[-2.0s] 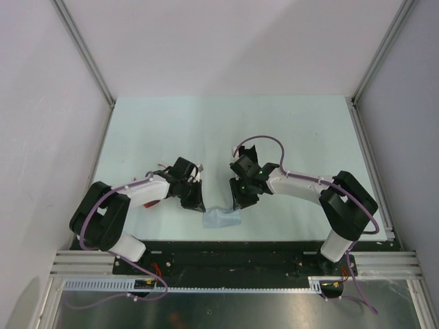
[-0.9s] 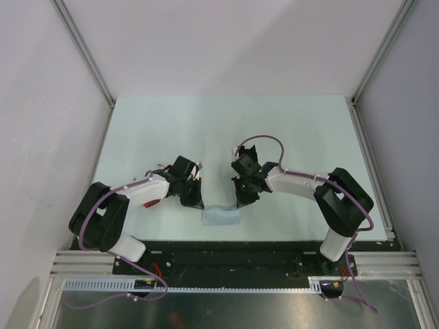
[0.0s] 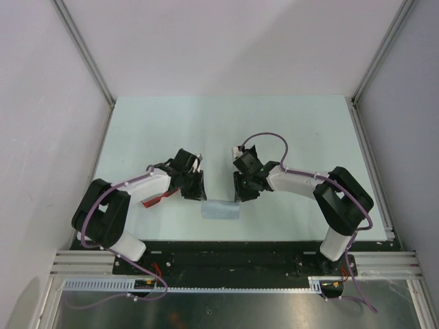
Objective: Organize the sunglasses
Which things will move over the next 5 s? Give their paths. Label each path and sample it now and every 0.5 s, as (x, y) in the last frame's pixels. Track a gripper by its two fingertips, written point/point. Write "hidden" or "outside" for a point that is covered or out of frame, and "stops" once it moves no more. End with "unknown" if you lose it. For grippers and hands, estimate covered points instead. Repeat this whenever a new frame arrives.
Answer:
black and white glasses case: (246, 165) (246, 165) (246, 165) (246, 165) (246, 165) (246, 165) (246, 165) (244, 165) (240, 168) (237, 171) (235, 171)
robot's left gripper: (201, 198)/(206, 198) (204, 197)/(208, 197) (207, 204)/(210, 204) (207, 204)/(211, 203) (201, 185)/(214, 185) (190, 173)/(205, 172) (183, 171)/(199, 169) (180, 171)/(195, 168) (179, 172)/(194, 170) (179, 175)/(194, 172) (178, 178)/(194, 176)
robot's right gripper: (236, 200)/(241, 200) (231, 201)/(233, 200) (228, 205)/(230, 205) (237, 202)/(239, 201) (237, 170)/(242, 170) (230, 151)/(239, 151) (230, 155)/(242, 154) (224, 163)/(234, 159) (227, 177)/(235, 171) (223, 180)/(232, 175) (216, 164)/(227, 164)

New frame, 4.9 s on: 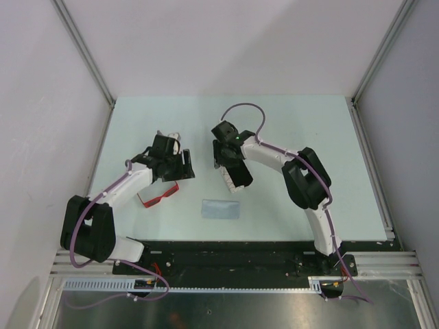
black and white glasses case: (235, 171) (234, 171) (234, 171) (234, 171) (234, 173) (225, 167) (223, 161) (224, 160) (228, 165) (228, 168) (229, 169)
robot's right gripper: (217, 167)/(227, 167) (228, 146)/(238, 146) (235, 143)/(243, 141) (233, 154)/(240, 151) (238, 158)/(238, 158) (244, 161)/(244, 161) (237, 157)/(237, 157) (243, 162)/(243, 162) (245, 168)/(245, 168) (242, 167)/(245, 176) (243, 158)/(253, 175)

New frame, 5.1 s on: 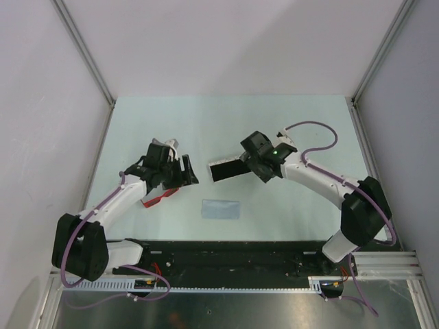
light blue cleaning cloth: (221, 210) (221, 210) (221, 210) (221, 210) (220, 210) (220, 210) (220, 210) (219, 202) (225, 180) (231, 166) (231, 166)
robot's left gripper: (181, 185)/(197, 181) (188, 204)/(201, 202) (195, 207)/(203, 206) (200, 207)/(208, 205) (203, 208)/(210, 207) (205, 208)/(209, 207) (206, 207)/(206, 207) (205, 201)/(205, 201) (211, 176)/(211, 176) (219, 165)/(219, 165) (220, 167)/(220, 167)
robot's right gripper: (246, 160)/(259, 173) (245, 202)/(258, 204) (236, 207)/(246, 209) (233, 207)/(239, 208) (233, 207)/(237, 208) (234, 208)/(236, 208) (235, 208)/(235, 208) (235, 202)/(235, 202) (237, 178)/(237, 178) (246, 162)/(246, 162) (242, 159)/(242, 159)

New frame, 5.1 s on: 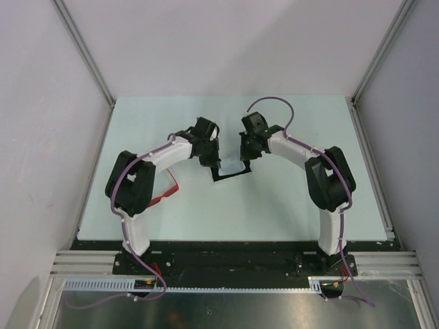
robot's left gripper: (220, 166)/(220, 166) (218, 168)/(218, 168) (217, 168)/(217, 168) (217, 168)/(217, 168) (213, 168)/(218, 168) (210, 165)/(220, 164) (214, 166)/(218, 166) (219, 166)/(222, 165) (217, 167)/(220, 167) (215, 167)/(221, 166) (216, 163)/(221, 163)
robot's right gripper: (242, 159)/(242, 159) (244, 163)/(244, 163) (244, 161)/(244, 161) (244, 161)/(244, 161) (242, 161)/(245, 161) (241, 157)/(246, 157) (242, 157)/(242, 157) (240, 161)/(240, 161) (240, 162)/(241, 162) (240, 161)/(243, 161) (234, 163)/(238, 163)

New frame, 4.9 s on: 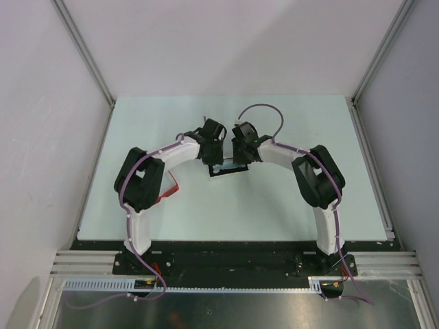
black and white glasses case: (228, 166) (228, 166) (228, 167) (230, 168) (235, 171) stops
robot's left gripper: (216, 164)/(222, 164) (208, 150)/(216, 150) (204, 156)/(209, 155) (212, 163)/(214, 163) (219, 180)/(222, 180) stops
robot's right gripper: (235, 162)/(238, 162) (231, 161)/(238, 160) (231, 151)/(237, 151) (238, 153)/(244, 154) (238, 156)/(242, 159) (229, 167)/(234, 172) (234, 174)/(234, 174) (235, 179)/(235, 179) (233, 179)/(233, 179) stops

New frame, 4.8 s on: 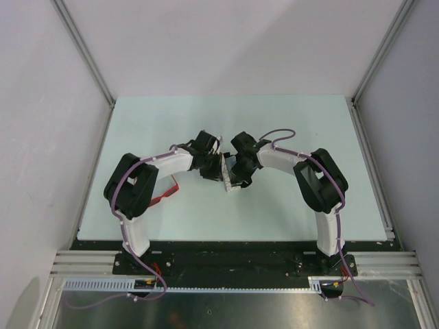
red sunglasses: (158, 190) (158, 190) (158, 190) (158, 190) (158, 190) (158, 190) (158, 190) (158, 190) (158, 190) (163, 184) (167, 178)
robot's left gripper: (219, 179)/(222, 180) (217, 180)/(222, 180) (211, 174)/(225, 175) (218, 168)/(232, 168) (221, 165)/(232, 165) (222, 161)/(231, 161) (217, 152)/(230, 153) (160, 140)/(182, 135) (120, 155)/(143, 143) (107, 165)/(127, 149) (106, 167)/(124, 150)
robot's right gripper: (233, 182)/(233, 182) (233, 170)/(235, 172) (242, 152)/(251, 154) (244, 163)/(252, 163) (247, 167)/(251, 168) (243, 173)/(248, 174) (242, 172)/(252, 174) (213, 161)/(227, 158) (172, 176)/(184, 168) (165, 174)/(175, 168) (173, 178)/(175, 176)

